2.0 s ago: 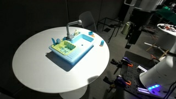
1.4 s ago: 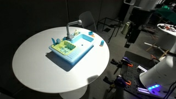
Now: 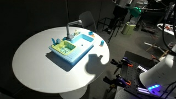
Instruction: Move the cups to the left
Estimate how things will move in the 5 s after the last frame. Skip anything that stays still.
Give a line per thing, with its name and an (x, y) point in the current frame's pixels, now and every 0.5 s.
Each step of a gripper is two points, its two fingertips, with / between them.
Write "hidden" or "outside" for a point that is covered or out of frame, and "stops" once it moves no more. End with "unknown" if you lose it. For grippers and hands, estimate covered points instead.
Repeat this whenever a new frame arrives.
gripper: (114, 31)/(109, 34) (115, 31)/(110, 34) (115, 33)/(110, 36) (113, 33)/(109, 36) (112, 34)/(107, 37) (109, 34)/(105, 37) (106, 35)/(102, 38) (105, 37)/(102, 40) (106, 38)/(103, 42) (106, 39)/(102, 43) (104, 40)/(101, 43)

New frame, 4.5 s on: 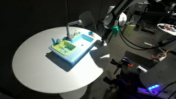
stacked blue and orange cups: (102, 43) (102, 43) (102, 43) (102, 43) (104, 41) (108, 35) (111, 27) (112, 20) (110, 25) (108, 36) (104, 44)
gripper: (106, 39)/(103, 43) (104, 40)/(101, 43) (102, 42)/(101, 43) (102, 41)/(101, 43) (104, 39)/(102, 40) (108, 34)/(106, 35) (111, 25)/(110, 26) (113, 16)/(111, 17) (109, 22)/(108, 24) (107, 33)/(107, 36) (103, 41)/(103, 44)

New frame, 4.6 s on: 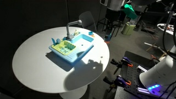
stacked blue and orange cups: (108, 38) (104, 45) (99, 52) (97, 58) (96, 63) (96, 65) stops
gripper: (107, 35)/(106, 38) (102, 42)/(102, 46) (98, 49)/(98, 52) (96, 56)/(96, 60) (95, 61)/(96, 65) (96, 61)/(96, 66) (96, 59)/(96, 67) (97, 56)/(97, 65) (101, 49)/(100, 58) (112, 39)/(108, 47) (118, 29)/(113, 35)

